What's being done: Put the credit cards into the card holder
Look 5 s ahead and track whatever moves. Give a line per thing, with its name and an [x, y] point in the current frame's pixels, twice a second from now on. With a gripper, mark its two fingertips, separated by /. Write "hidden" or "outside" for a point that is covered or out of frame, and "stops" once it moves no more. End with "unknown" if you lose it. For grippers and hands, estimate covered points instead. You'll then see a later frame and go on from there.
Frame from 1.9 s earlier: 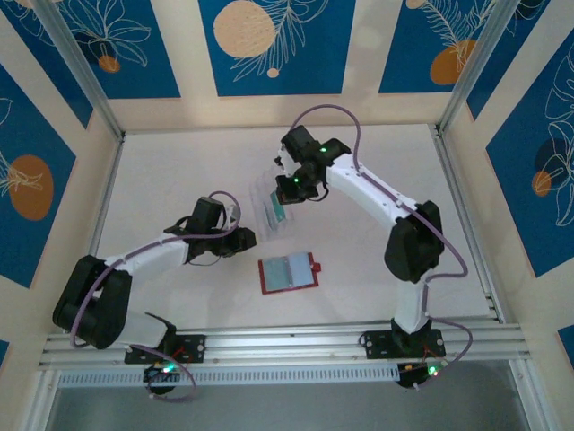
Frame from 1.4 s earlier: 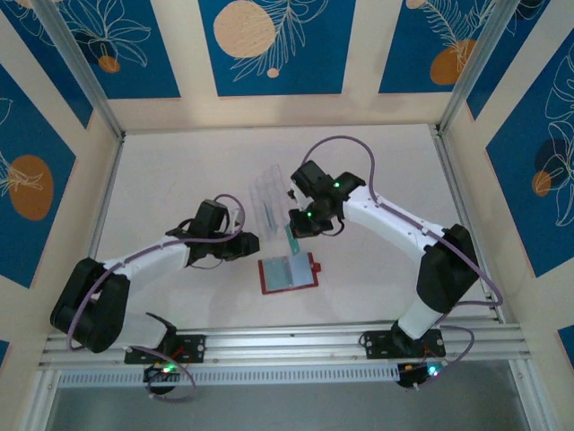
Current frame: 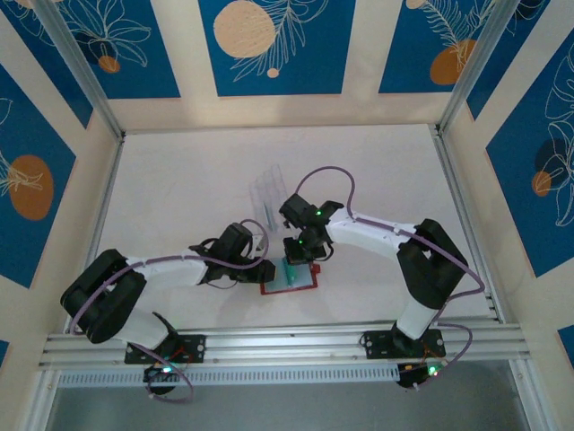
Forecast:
green credit card: [289, 269] [289, 268] [289, 267] [289, 263] [288, 257] [288, 260] [289, 261] [290, 264] [289, 266] [288, 269] [286, 271]

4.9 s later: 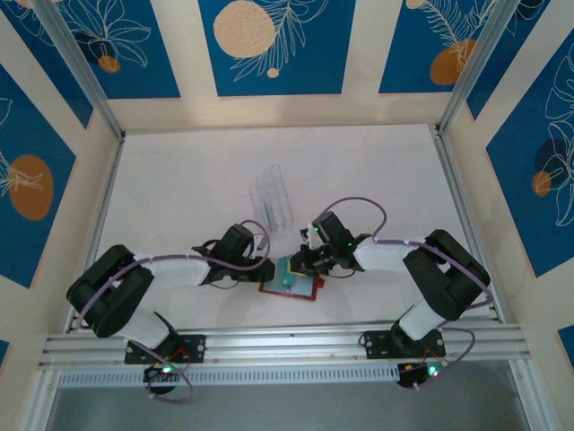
robot's right gripper: [289, 270]/[290, 270] [285, 270]/[286, 270] [288, 272]/[288, 272] [287, 274]/[288, 275] [280, 275]/[280, 275] [277, 275]/[283, 276] [278, 276]/[289, 277] [284, 277]/[296, 279] [289, 277]/[299, 277] [302, 265]/[310, 264] [304, 270]/[314, 268]

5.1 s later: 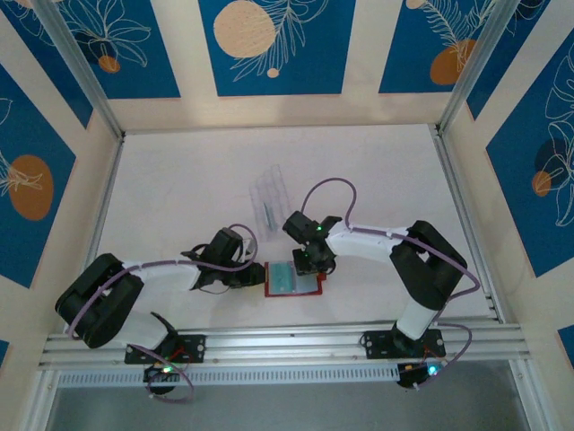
robot's left gripper: [260, 280]/[266, 279] [260, 281]/[267, 279] [261, 282]/[267, 280] [261, 282]/[267, 280] [261, 282]/[267, 280] [261, 282]/[267, 280] [261, 281]/[267, 280] [261, 281]/[267, 280] [261, 281]/[267, 280] [255, 279]/[261, 276] [240, 273]/[247, 270]
robot's right gripper: [304, 270]/[313, 269] [305, 269]/[306, 269] [295, 268]/[296, 268] [280, 270]/[281, 269] [268, 272]/[279, 272] [270, 282]/[283, 281] [282, 284]/[289, 282] [290, 280]/[293, 280] [276, 283]/[281, 282] [266, 283]/[276, 282] [262, 283]/[274, 280]

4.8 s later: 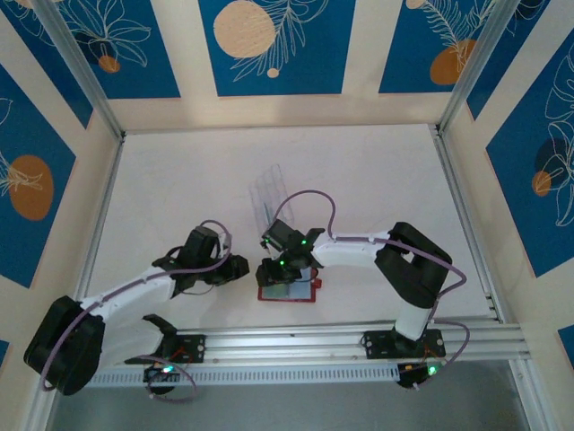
robot's left gripper: [243, 271]/[249, 269] [244, 267]/[251, 265] [251, 263]/[258, 261] [252, 261]/[259, 259] [252, 261]/[259, 259] [252, 262]/[258, 260] [251, 263]/[257, 261] stops
robot's right gripper: [261, 283]/[272, 282] [263, 259]/[278, 255] [268, 203]/[287, 200] [268, 204]/[281, 200] [261, 215]/[274, 210] [257, 218]/[269, 215] [256, 220]/[266, 217] [254, 218]/[263, 216] [256, 217]/[261, 216] [258, 217]/[263, 216] [257, 217]/[266, 215]

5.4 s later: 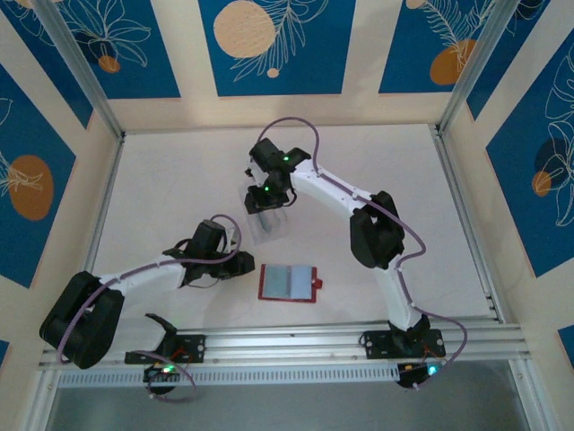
green credit card: [263, 219] [263, 219] [263, 220] [260, 221] [257, 221] [255, 220] [253, 220] [255, 215] [272, 201] [288, 235] [297, 262]
robot's left gripper: [248, 267]/[255, 265] [245, 267]/[252, 265] [237, 267]/[244, 265] [236, 270]/[243, 268] [236, 272]/[243, 270] [236, 272]/[243, 269] [236, 272]/[243, 269] [237, 274]/[244, 272] [246, 274]/[253, 273] [263, 273]/[272, 274] [261, 276]/[269, 278]
robot's right gripper: [251, 212]/[261, 209] [252, 221]/[262, 217] [252, 223]/[262, 219] [250, 223]/[258, 221] [250, 221]/[257, 219] [251, 219]/[255, 218] [253, 218]/[255, 217] [259, 214]/[260, 214] [272, 198]/[273, 198] [303, 239]/[304, 239] [302, 262]/[302, 262]

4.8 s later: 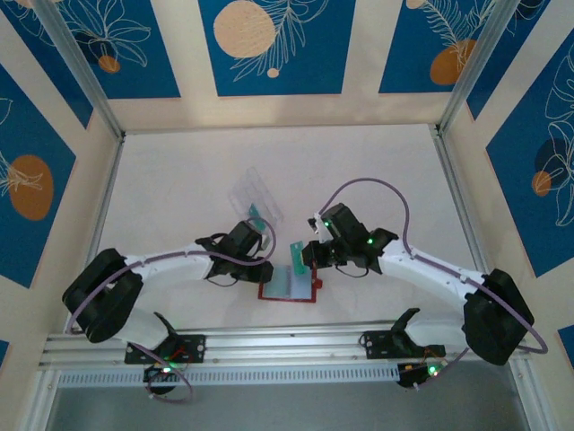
green credit card: [298, 258] [297, 268] [297, 272] [296, 280] [295, 285] stops
robot's right gripper: [304, 258]/[304, 258] [302, 267]/[303, 267] [303, 271]/[304, 271] [302, 279]/[302, 279] [302, 283]/[302, 283] stops

